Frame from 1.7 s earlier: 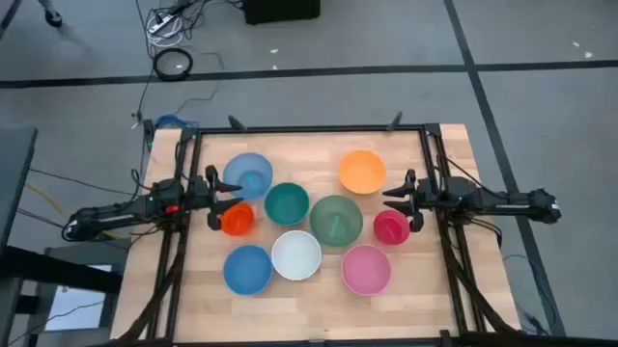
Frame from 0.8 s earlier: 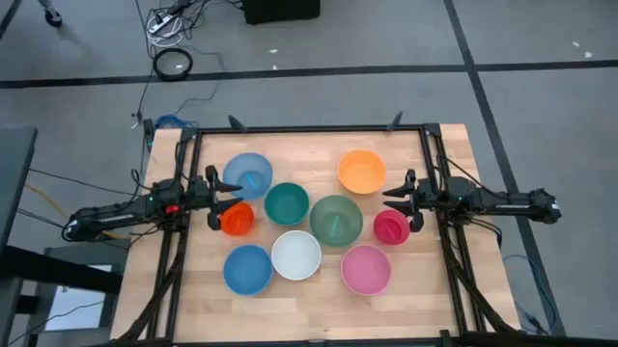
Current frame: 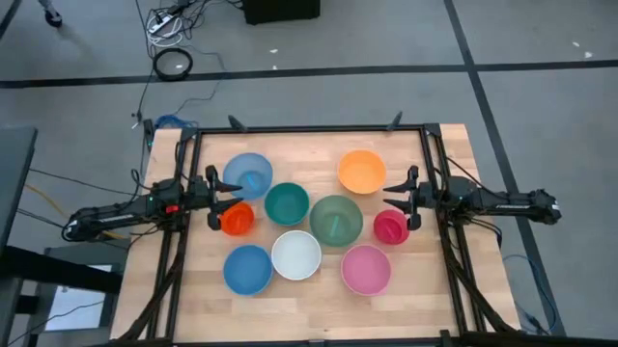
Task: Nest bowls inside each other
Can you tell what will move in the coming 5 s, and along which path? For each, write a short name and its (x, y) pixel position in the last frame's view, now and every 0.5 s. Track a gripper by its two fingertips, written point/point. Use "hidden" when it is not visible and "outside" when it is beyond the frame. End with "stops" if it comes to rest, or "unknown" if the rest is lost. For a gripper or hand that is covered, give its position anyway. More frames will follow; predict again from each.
translucent light blue bowl: (248, 175) (248, 175) (248, 175) (248, 175) (248, 175) (248, 175) (248, 175) (248, 175) (252, 169) (257, 158) (263, 147)
robot's left gripper: (242, 190)/(243, 200) (234, 180)/(233, 190) (232, 177)/(231, 187) (243, 176)/(244, 186) (255, 192)/(256, 203) (242, 189)/(244, 199) (245, 189)/(245, 200) (252, 193)/(253, 203) (256, 194)/(256, 199) (259, 197)/(259, 197) (275, 177)/(275, 178)
robot's right gripper: (383, 199)/(383, 191) (385, 195)/(385, 188) (395, 187)/(393, 179) (381, 181)/(382, 174) (361, 191)/(364, 184) (363, 215)/(367, 211) (367, 219)/(372, 215) stops

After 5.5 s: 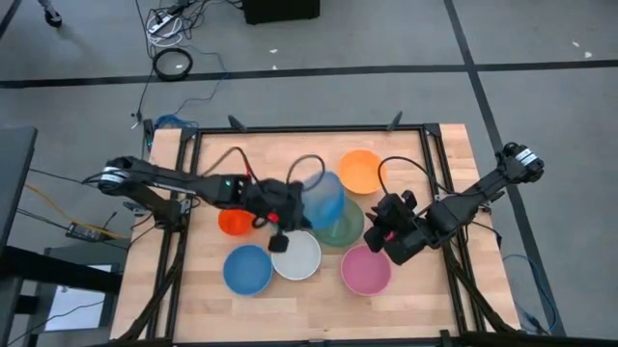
translucent light blue bowl: (320, 200) (331, 216) (334, 226) (333, 230) (331, 229) (334, 227) (337, 225) stops
robot's left gripper: (314, 228)/(313, 229) (325, 240)/(325, 242) (327, 235)/(327, 240) (319, 222)/(318, 228) (282, 197)/(282, 204) (264, 197)/(263, 204) (262, 199)/(261, 205) (260, 194)/(260, 200) stops
robot's right gripper: (367, 215)/(371, 210) (373, 210)/(377, 205) (373, 213)/(377, 208) (354, 235)/(357, 229) (331, 250)/(334, 244) (329, 253)/(332, 248) (337, 253)/(340, 248) (330, 250)/(333, 244) (316, 239)/(318, 235) (318, 239)/(321, 235) (319, 246)/(322, 242)

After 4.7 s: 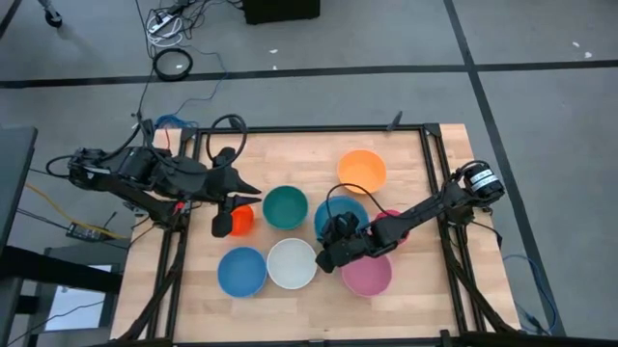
light orange bowl: (362, 172) (362, 172) (362, 172) (362, 172) (362, 172) (362, 172) (362, 171) (363, 171) (367, 168) (380, 157) (358, 169)
robot's left gripper: (261, 193)/(261, 199) (256, 193)/(257, 199) (260, 210)/(260, 216) (269, 211)/(270, 216) stops
robot's right gripper: (318, 240)/(321, 236) (320, 245)/(322, 241) (344, 223)/(345, 221) (377, 195)/(379, 193) (376, 197)/(379, 186) (372, 192)/(373, 181) (369, 194)/(369, 184) (363, 193)/(364, 184) (371, 194)/(371, 193) (375, 181)/(375, 181) (353, 190)/(353, 190)

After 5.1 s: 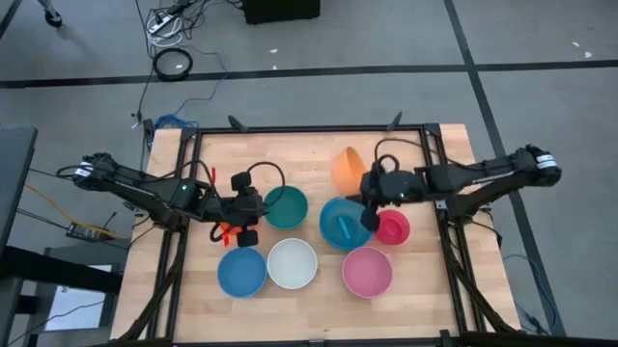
light orange bowl: (351, 173) (338, 209) (344, 214) (347, 220) stops
dark teal bowl: (285, 207) (285, 207) (285, 207) (285, 207) (285, 207) (285, 207) (285, 207) (292, 205) (309, 201) (327, 197) (335, 203)
robot's left gripper: (269, 206)/(270, 212) (269, 206)/(270, 211) (271, 206)/(271, 211) (270, 204)/(271, 210) (262, 210)/(262, 216) (262, 224)/(260, 228) (270, 218)/(268, 223) (273, 218)/(271, 220) (283, 213)/(283, 214) (315, 217)/(315, 217) (331, 234)/(330, 234)
robot's right gripper: (346, 197)/(346, 197) (336, 234)/(336, 234) (343, 238)/(343, 238) (347, 243)/(349, 234) (358, 229)/(362, 220) (363, 229)/(366, 220) (363, 230)/(366, 221) (363, 230)/(366, 221) (363, 228)/(366, 219) (364, 223)/(367, 214) (372, 228)/(376, 218)

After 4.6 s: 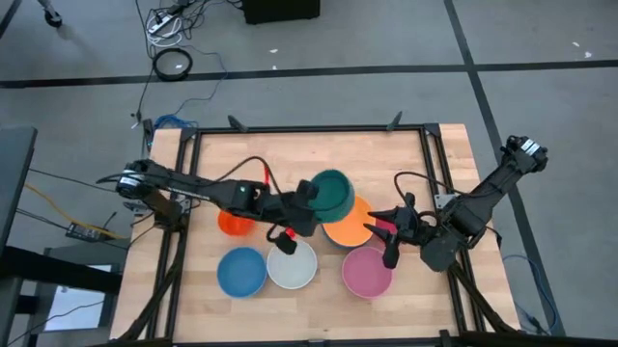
dark teal bowl: (330, 196) (337, 205) (343, 215) (347, 221) stops
light pink bowl: (367, 272) (367, 272) (367, 272) (367, 272) (367, 272) (367, 272) (367, 272) (367, 272) (372, 281) (353, 245) (347, 226)
robot's left gripper: (321, 222)/(321, 222) (331, 235)/(330, 236) (334, 234)/(333, 237) (335, 235)/(333, 242) (314, 221)/(312, 230) (262, 199)/(263, 209) (235, 187)/(235, 196) (246, 204)/(246, 213) (248, 206)/(249, 214) (264, 216)/(264, 225) (268, 224)/(268, 233)
robot's right gripper: (365, 224)/(368, 215) (373, 229)/(377, 219) (373, 230)/(376, 219) (374, 230)/(377, 219) (382, 236)/(386, 229) (393, 262)/(399, 256) (389, 268)/(395, 263) (384, 265)/(390, 260) (386, 263)/(386, 263) (364, 226)/(364, 226) (362, 208)/(363, 208)

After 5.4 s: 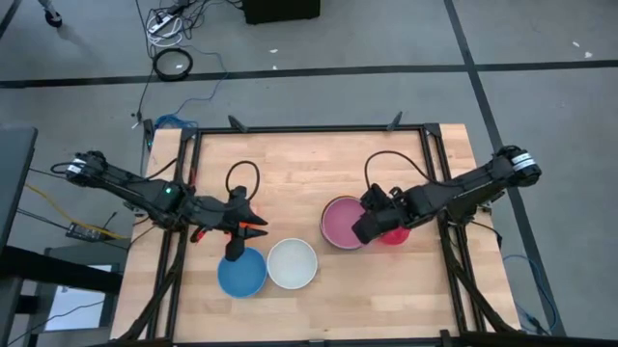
white bowl: (292, 263) (292, 263) (292, 263) (292, 263) (292, 263) (292, 263) (297, 262) (311, 251) (328, 235) (346, 218) (347, 220)
robot's left gripper: (268, 224)/(268, 233) (269, 231)/(268, 240) (271, 267)/(267, 275) (285, 274)/(281, 282) (283, 277)/(279, 286) (289, 282)/(287, 291) (298, 280)/(298, 287) (318, 270)/(318, 271) (341, 229)/(341, 230) (347, 239)/(346, 241) (341, 244)/(340, 253)
robot's right gripper: (361, 217)/(368, 211) (376, 223)/(383, 217) (379, 223)/(386, 217) (379, 224)/(386, 217) (381, 226)/(387, 217) (383, 230)/(388, 220) (388, 228)/(392, 217) (388, 226)/(392, 216) (406, 218)/(412, 209) (409, 221)/(416, 213) (410, 222)/(416, 213)

